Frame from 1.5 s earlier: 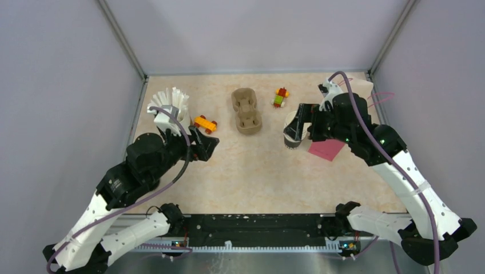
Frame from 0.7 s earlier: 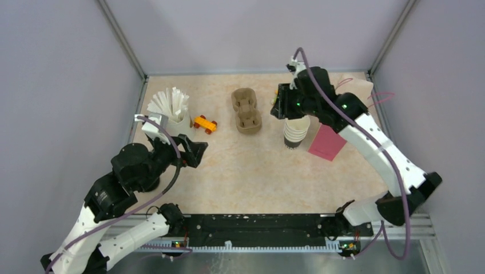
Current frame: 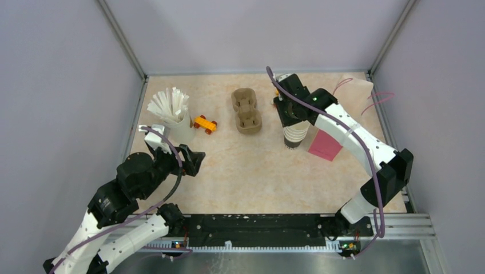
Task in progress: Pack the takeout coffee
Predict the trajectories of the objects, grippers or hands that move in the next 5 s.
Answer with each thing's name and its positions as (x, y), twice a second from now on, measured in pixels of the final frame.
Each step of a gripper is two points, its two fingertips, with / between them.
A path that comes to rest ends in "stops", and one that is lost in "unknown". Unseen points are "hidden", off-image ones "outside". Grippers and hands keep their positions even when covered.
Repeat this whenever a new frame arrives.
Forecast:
stack of paper cups: (296, 132) (295, 133) (295, 134) (292, 137) (287, 143) (286, 148) (285, 152) (284, 152) (284, 152) (285, 151) (286, 142)
white paper cup with lettering: (296, 127) (296, 128) (296, 128) (294, 131) (291, 136) (289, 141) (289, 145) (288, 146) (288, 146) (289, 145) (290, 136)
robot's left gripper: (182, 148)/(204, 152) (182, 149)/(204, 153) (182, 149)/(203, 153) (183, 148)/(205, 153) (200, 149)/(221, 151) (243, 163)/(257, 157) (265, 148)/(274, 141) (274, 141)/(280, 137) (274, 141)/(279, 138) (275, 143)/(281, 140) (277, 145)/(284, 141)
robot's right gripper: (284, 122)/(289, 120) (285, 126)/(289, 124) (287, 125)/(288, 125) (288, 122)/(288, 122) (285, 130)/(285, 130) (282, 138)/(283, 137) (281, 144)/(282, 143) (282, 144)/(282, 144) (282, 144)/(283, 144) (285, 141)/(285, 141) (287, 130)/(287, 129)

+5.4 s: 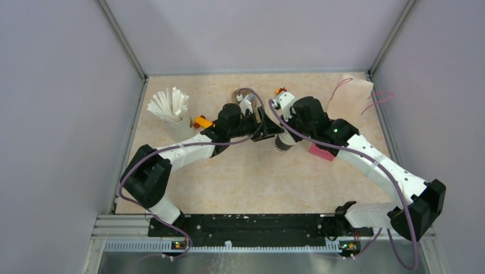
stack of paper cups: (288, 138) (289, 137) (290, 141) (292, 145) (294, 148) (292, 142) (291, 141) (291, 141) (292, 141) (293, 139) (295, 138)
robot's right gripper: (289, 128)/(289, 128) (289, 129)/(289, 128) (289, 130)/(290, 130) (289, 133)/(290, 132) (290, 131)/(290, 130) (289, 124)/(289, 124) (289, 124)/(290, 124) (289, 124)/(289, 124) (289, 124)/(289, 123) (289, 124)/(290, 124) (298, 109)/(298, 109)

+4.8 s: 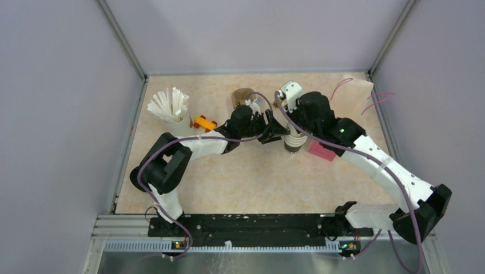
white paper cup with lettering: (296, 127) (275, 139) (257, 148) hidden (262, 169) stops
robot's left gripper: (282, 138)/(290, 132) (259, 126)/(275, 122) (203, 136)/(225, 133) (187, 150)/(211, 146) (185, 150)/(208, 144) (168, 152)/(190, 142) (147, 159)/(163, 147) (143, 170)/(156, 161) (149, 167)/(157, 160) (149, 170)/(155, 164) (151, 167)/(153, 164)
robot's right gripper: (293, 116)/(293, 116) (294, 109)/(294, 109) (251, 146)/(251, 146) (250, 166)/(250, 166) (250, 175)/(254, 169) (261, 157)/(267, 151) (276, 162)/(282, 156) (281, 163)/(288, 157) (279, 157)/(286, 152) (293, 152)/(300, 148) (299, 149)/(307, 146)

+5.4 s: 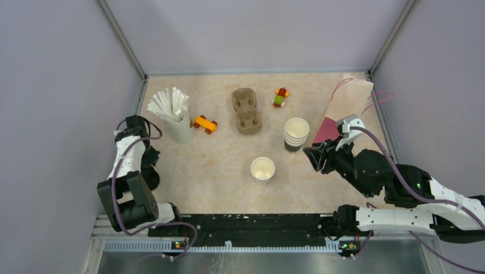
black cup lid: (149, 180) (149, 177) (146, 173) (145, 167) (165, 154) (207, 163) (227, 193) stops
second black cup lid: (148, 179) (147, 174) (156, 164) (167, 156) stops
robot's left gripper: (151, 168)/(153, 166) (149, 160)/(149, 160) (145, 161)/(145, 161) (142, 159)/(142, 159) (166, 144)/(166, 144) (195, 135)/(195, 135) (194, 152)/(196, 150) (195, 187)/(198, 182) (197, 189)/(202, 184) (199, 188)/(205, 181) (190, 169)/(200, 162)
robot's right gripper: (304, 147)/(312, 144) (301, 146)/(308, 142) (288, 149)/(295, 145) (279, 152)/(286, 147) (260, 163)/(272, 150) (235, 173)/(245, 145) (236, 170)/(246, 143) (256, 159)/(271, 138) (264, 160)/(278, 139) (265, 161)/(279, 141) (274, 159)/(288, 139)

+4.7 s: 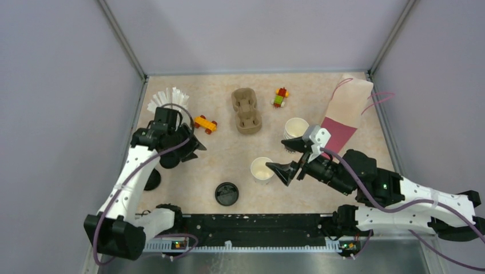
white paper cup with lettering: (262, 170) (262, 170) (262, 170) (262, 170) (262, 170) (275, 167) (289, 162) (294, 164) (295, 170) (296, 181) (292, 187)
black cup lid: (227, 194) (227, 194) (226, 193) (226, 191) (226, 189) (248, 159) (255, 141) (230, 145) (222, 151) (223, 155) (225, 157)
robot's left gripper: (198, 157)/(206, 150) (186, 167)/(196, 158) (207, 180)/(219, 175) (211, 193)/(221, 190) (215, 191)/(215, 191) (237, 164)/(237, 164) (247, 146)/(247, 146) (215, 149)/(215, 149) (212, 158)/(212, 158) stops
robot's right gripper: (267, 161)/(281, 141) (280, 159)/(294, 138) (283, 157)/(298, 136) (275, 156)/(290, 135) (273, 156)/(288, 135) (261, 159)/(277, 133) (255, 153)/(269, 127) (272, 143)/(290, 133) (297, 153)/(314, 154) (296, 169)/(312, 173) (298, 176)/(303, 179)

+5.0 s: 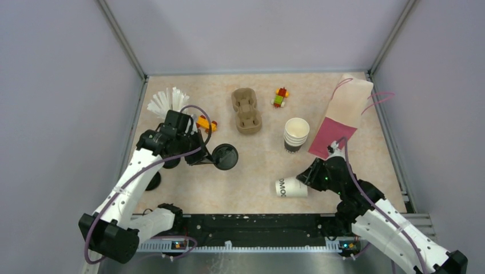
white paper cup with lettering: (292, 188) (281, 184) (267, 168) (272, 168) (275, 172) stops
black cup lid: (225, 157) (227, 155) (227, 151) (221, 145) (226, 146) (236, 143) (242, 145) (248, 148) stops
robot's left gripper: (214, 161)/(214, 161) (216, 160)/(216, 160) (217, 156)/(217, 156) (212, 152)/(212, 152) (217, 152)/(217, 152) (229, 145)/(229, 145) (241, 157)/(241, 157) (244, 154)/(244, 154) stops
robot's right gripper: (298, 176)/(302, 178) (290, 173)/(290, 173) (270, 160)/(270, 160) (264, 174)/(264, 173) (266, 181)/(269, 176) (259, 172)/(272, 148) (250, 171)/(260, 141) (243, 164)/(253, 135) stops

